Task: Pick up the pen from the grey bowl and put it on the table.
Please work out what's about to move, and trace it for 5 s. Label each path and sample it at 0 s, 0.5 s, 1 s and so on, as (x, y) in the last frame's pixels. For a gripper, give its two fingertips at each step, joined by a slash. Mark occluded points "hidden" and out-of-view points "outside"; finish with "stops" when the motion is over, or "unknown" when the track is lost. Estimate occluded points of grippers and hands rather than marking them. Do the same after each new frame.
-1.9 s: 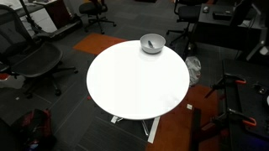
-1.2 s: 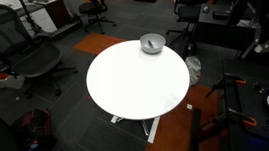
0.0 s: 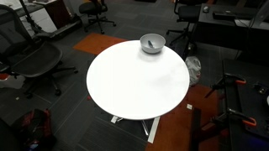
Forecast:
gripper: outside outside/(149, 2) (163, 10)/(148, 13) (163, 23)/(149, 25) (163, 29)/(150, 31) (163, 31)/(150, 33) (162, 37)/(150, 39) (161, 38)/(149, 41) (160, 39)/(148, 42) (160, 39)/(148, 43) (157, 43)/(150, 45)

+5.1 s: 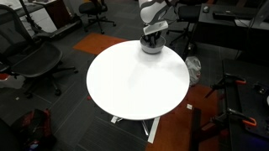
teal and grey pen: (152, 45) (152, 45) (149, 44) (149, 42) (152, 45) (157, 54) (161, 62) (165, 65) (167, 66) (163, 70) (160, 70)
gripper: (155, 44)/(151, 45) (153, 44)/(151, 45) (148, 40)/(146, 41) (146, 35)/(144, 35) (149, 38)/(146, 39) (153, 47)/(150, 48) (155, 56)/(153, 57) (161, 60)/(158, 61) (163, 61)/(161, 62) (165, 60)/(159, 63) (167, 57)/(155, 62)

